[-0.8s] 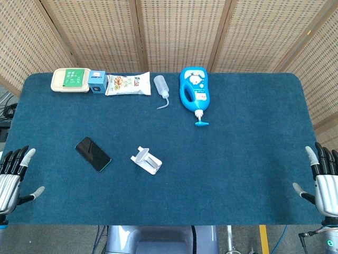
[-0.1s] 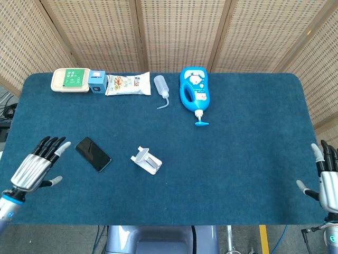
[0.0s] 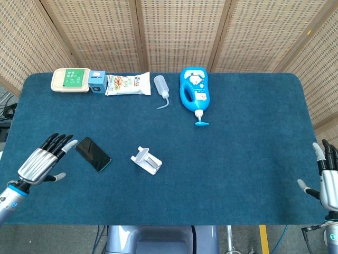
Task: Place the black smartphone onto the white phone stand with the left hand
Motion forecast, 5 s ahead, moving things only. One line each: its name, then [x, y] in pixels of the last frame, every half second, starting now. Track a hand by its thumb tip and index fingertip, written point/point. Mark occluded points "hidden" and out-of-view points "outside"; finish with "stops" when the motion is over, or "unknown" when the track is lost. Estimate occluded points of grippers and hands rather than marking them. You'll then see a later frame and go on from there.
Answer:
black smartphone: [93, 154] [93, 154] [93, 154] [92, 155] [103, 152] [121, 149] [132, 152] [138, 154] [142, 154] stops
left robot hand: [65, 174]/[77, 141] [89, 170]/[107, 144] [92, 172]/[111, 150] [93, 172]/[108, 155] [105, 167]/[118, 148] [124, 165]/[134, 143] [136, 165]/[144, 143] [141, 166]/[149, 144] [144, 165]/[152, 143] [144, 165]/[153, 144] [137, 164]/[144, 126]
right robot hand: [298, 180]/[314, 143] [301, 177]/[316, 141] [302, 177]/[318, 141] stops

